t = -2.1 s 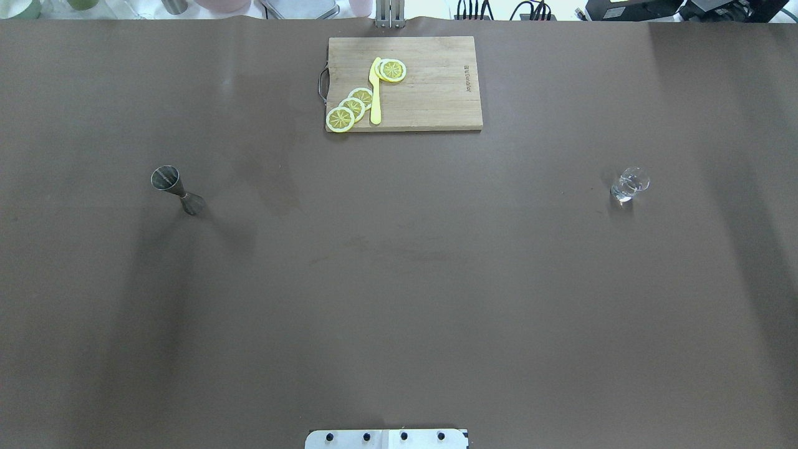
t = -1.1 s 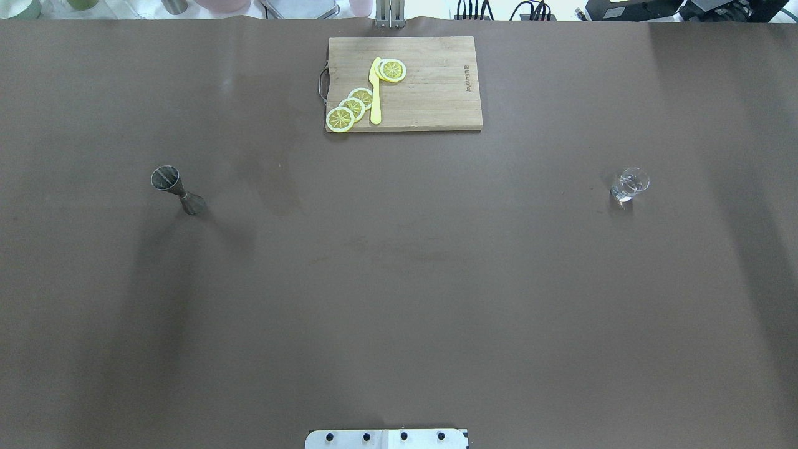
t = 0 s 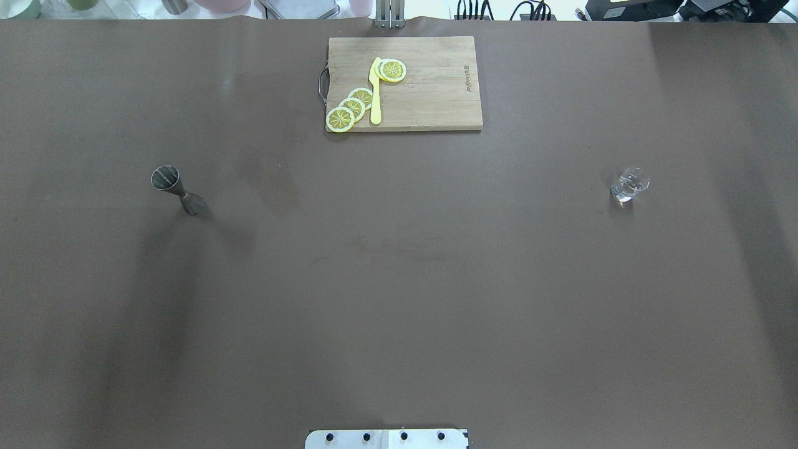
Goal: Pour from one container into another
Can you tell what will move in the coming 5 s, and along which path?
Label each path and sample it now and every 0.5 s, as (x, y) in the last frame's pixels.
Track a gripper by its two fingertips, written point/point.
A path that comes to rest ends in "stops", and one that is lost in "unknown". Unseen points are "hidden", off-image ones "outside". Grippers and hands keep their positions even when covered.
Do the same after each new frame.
robot's left gripper: outside outside outside outside/(4, 206) (33, 245)/(92, 221) (57, 250)/(115, 226) (67, 245)/(124, 223) (94, 237)/(148, 217) (123, 231)/(176, 213) (145, 236)/(196, 221) (152, 223)/(202, 211)
robot's right gripper: outside outside outside outside (783, 220)/outside (753, 225)/(781, 204) (719, 216)/(746, 192) (699, 212)/(722, 182) (683, 215)/(703, 182) (663, 203)/(681, 171) (660, 202)/(678, 169)

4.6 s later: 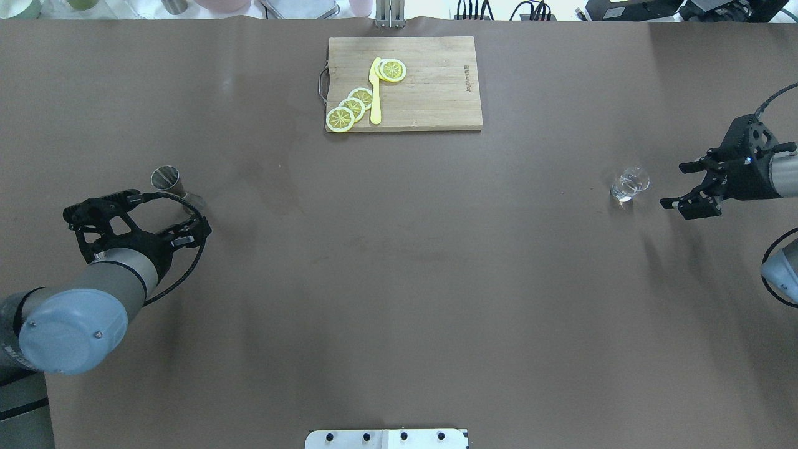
robot's left gripper: (146, 234)/(197, 219) (155, 221)/(205, 209) (161, 219)/(209, 206) (158, 209)/(205, 197) (162, 207)/(206, 196) (155, 202)/(200, 191) (155, 201)/(198, 190) (157, 192)/(199, 181) (162, 192)/(203, 180) (165, 193)/(199, 181) (172, 188)/(191, 181)
robot's right gripper: (662, 203)/(680, 170) (660, 201)/(678, 169) (660, 203)/(678, 171) (660, 202)/(677, 170) (669, 212)/(685, 179) (673, 215)/(689, 182) (672, 214)/(688, 180) (665, 207)/(681, 172) (655, 187)/(672, 151) (647, 191)/(664, 155) (638, 201)/(655, 165)

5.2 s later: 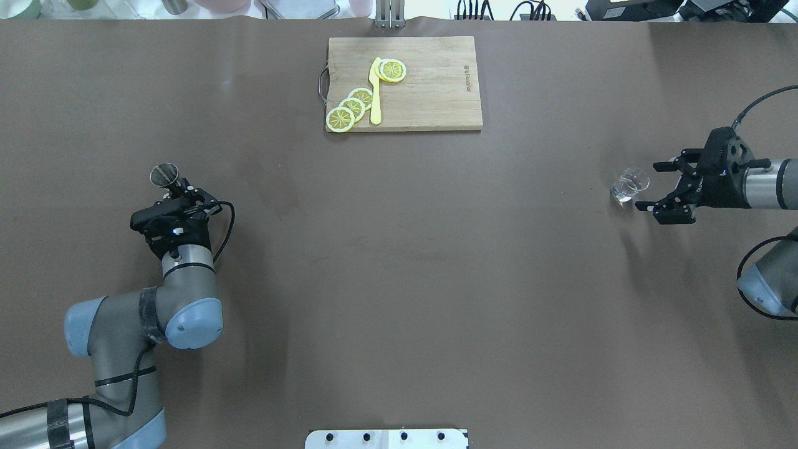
steel jigger: (176, 188) (173, 159) (192, 132) (243, 119) (273, 120) (301, 128) (327, 138) (346, 146) (349, 159) (339, 176) (345, 193)
small clear glass cup: (630, 186) (630, 186) (630, 186) (630, 186) (630, 186) (629, 186) (630, 182) (633, 172) (630, 161) (621, 147) (618, 139)
robot's left gripper: (176, 184)/(187, 180) (167, 145)/(178, 143) (193, 132)/(204, 132) (244, 115)/(256, 116) (270, 117)/(281, 120) (317, 133)/(327, 136) (349, 140)/(359, 144) (361, 149)/(369, 155) (357, 163)/(365, 170) (347, 175)/(354, 183) (353, 190)/(360, 198)
robot's right gripper: (637, 204)/(653, 168) (631, 208)/(648, 173) (624, 208)/(640, 173) (616, 205)/(633, 171) (612, 202)/(628, 167) (614, 200)/(629, 170) (615, 195)/(625, 173) (617, 189)/(627, 170) (618, 166)/(627, 146) (605, 156)/(612, 134) (602, 148)/(610, 126)

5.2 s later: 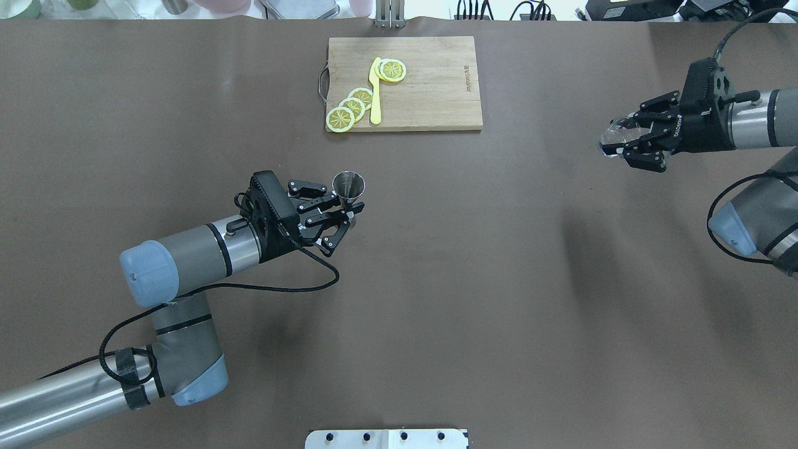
steel jigger: (349, 200) (342, 210) (343, 213) (358, 204) (366, 202) (373, 203) (377, 206) (378, 207) (378, 207) (381, 208) (386, 208)
small clear glass cup: (617, 138) (618, 141) (623, 138) (627, 138) (623, 140) (611, 137) (588, 144) (561, 161) (535, 159) (512, 154) (492, 149)
robot's left gripper: (357, 196)/(363, 205) (353, 208)/(358, 218) (357, 210)/(362, 219) (369, 202)/(374, 211) (377, 200)/(382, 209) (384, 203)/(389, 212) (386, 205)/(391, 214) (386, 206)/(392, 215) (387, 206)/(392, 215) (387, 206)/(392, 216) (394, 207)/(399, 217)
robot's right gripper: (603, 148)/(611, 127) (605, 151)/(612, 129) (613, 147)/(619, 125) (613, 149)/(619, 127) (611, 152)/(614, 128) (596, 150)/(599, 123) (575, 161)/(575, 132) (548, 183)/(543, 153) (521, 184)/(515, 154) (503, 171)/(497, 143) (483, 170)/(478, 142)

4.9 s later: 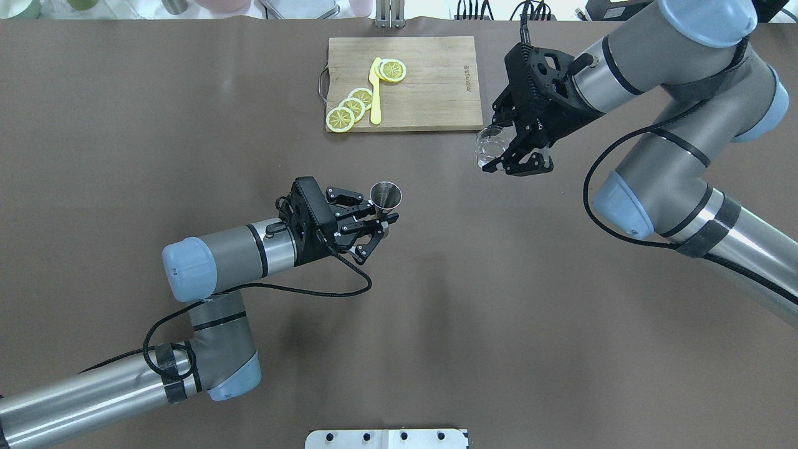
small clear glass cup: (495, 148) (481, 151) (464, 150) (441, 147) (425, 160) (431, 181) (434, 191) stops
robot's right gripper: (486, 169)/(481, 141) (472, 174)/(467, 147) (458, 174)/(453, 146) (439, 174)/(436, 147) (424, 185)/(421, 157) (434, 207)/(429, 178) (438, 215)/(433, 186) stops

